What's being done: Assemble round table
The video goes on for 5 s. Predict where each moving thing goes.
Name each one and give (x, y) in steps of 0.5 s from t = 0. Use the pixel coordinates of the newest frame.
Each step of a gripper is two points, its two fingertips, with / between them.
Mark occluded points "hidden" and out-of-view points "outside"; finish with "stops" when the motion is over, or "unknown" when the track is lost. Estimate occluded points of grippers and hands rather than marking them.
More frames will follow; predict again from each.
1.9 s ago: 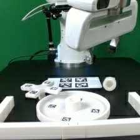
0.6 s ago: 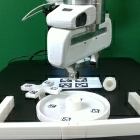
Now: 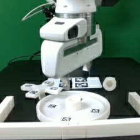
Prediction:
white round tabletop: (73, 107) (73, 107) (73, 107) (73, 107) (77, 107) (86, 107) (97, 106) (99, 108) stops
gripper: (69, 88)/(84, 78) (67, 99)/(81, 90) (65, 111)/(79, 101) (67, 111)/(78, 103) (68, 110)/(77, 104) (82, 111)/(90, 104) (92, 110)/(101, 103) (94, 109)/(103, 103) (87, 107)/(102, 97) (87, 87)/(104, 81) (91, 85)/(109, 79)

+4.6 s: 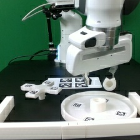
white cylindrical table leg: (110, 84) (110, 84) (110, 84) (110, 84) (110, 84) (110, 84) (110, 84) hidden hidden hidden (109, 62)
gripper: (89, 85)/(107, 80) (91, 85)/(109, 79) (94, 81)/(115, 82) (95, 83)/(116, 84) (95, 85)/(116, 85) (99, 84)/(119, 84) (99, 84)/(119, 84) (97, 87)/(117, 87) (101, 87)/(116, 88) (102, 87)/(115, 87) (101, 69)/(115, 68)

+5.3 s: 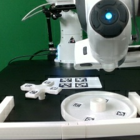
white cylindrical table leg: (108, 63) (107, 69) (104, 68) (100, 67) (98, 74) (98, 79) (99, 83) (99, 87) (98, 88) stops
gripper: (103, 70)/(116, 69) (100, 72)/(114, 70) (97, 72)/(112, 69) (93, 63)/(109, 61) (92, 69)/(107, 68) (92, 74)/(107, 72) (92, 77)/(107, 76) (93, 82)/(107, 81) (92, 83)/(107, 81) (87, 83)/(110, 80) (85, 72)/(109, 70)

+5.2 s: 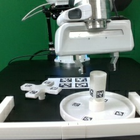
gripper: (86, 73)/(109, 71) (88, 77)/(111, 73) (87, 82)/(109, 78) (90, 81)/(105, 78) (90, 81)/(105, 79) (89, 81)/(104, 81) (91, 79)/(102, 82) (95, 78)/(101, 82) (93, 78)/(106, 83) (89, 79)/(110, 81) (86, 80)/(112, 78)

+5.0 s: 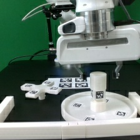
gripper: (86, 80)/(112, 78) (88, 82)/(111, 77) (91, 83)/(108, 76) (95, 84)/(103, 77) (99, 87)/(97, 78) (99, 86)/(95, 80) (98, 86)/(96, 80) (95, 85)/(99, 80) (92, 85)/(104, 81) (91, 84)/(106, 82) (90, 83)/(106, 84)

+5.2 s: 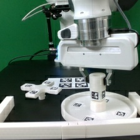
gripper: (91, 83)/(105, 85) (94, 82)/(103, 86) (96, 81)/(105, 87) (91, 82)/(110, 85) (88, 82)/(113, 81) (87, 84)/(112, 79) (91, 86)/(111, 79) (92, 87)/(106, 78) (97, 88)/(101, 79) (100, 88)/(96, 80) (98, 87)/(96, 81)

